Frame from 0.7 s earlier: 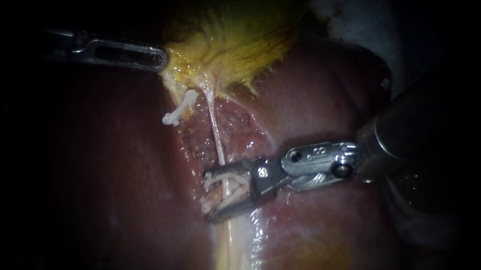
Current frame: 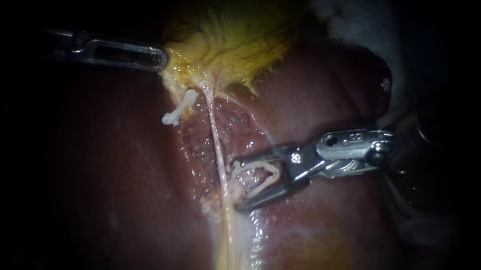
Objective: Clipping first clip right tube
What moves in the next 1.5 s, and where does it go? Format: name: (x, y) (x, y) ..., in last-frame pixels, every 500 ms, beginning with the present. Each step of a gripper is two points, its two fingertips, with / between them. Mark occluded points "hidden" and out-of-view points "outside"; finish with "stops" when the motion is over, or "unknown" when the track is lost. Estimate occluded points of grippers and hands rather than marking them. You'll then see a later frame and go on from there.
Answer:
white surgical clip: (256, 179) (243, 173) (229, 190) (219, 200)
right gripper: (229, 166)/(237, 208) (219, 162)/(225, 199) (204, 181)/(213, 218) (197, 194)/(203, 221)

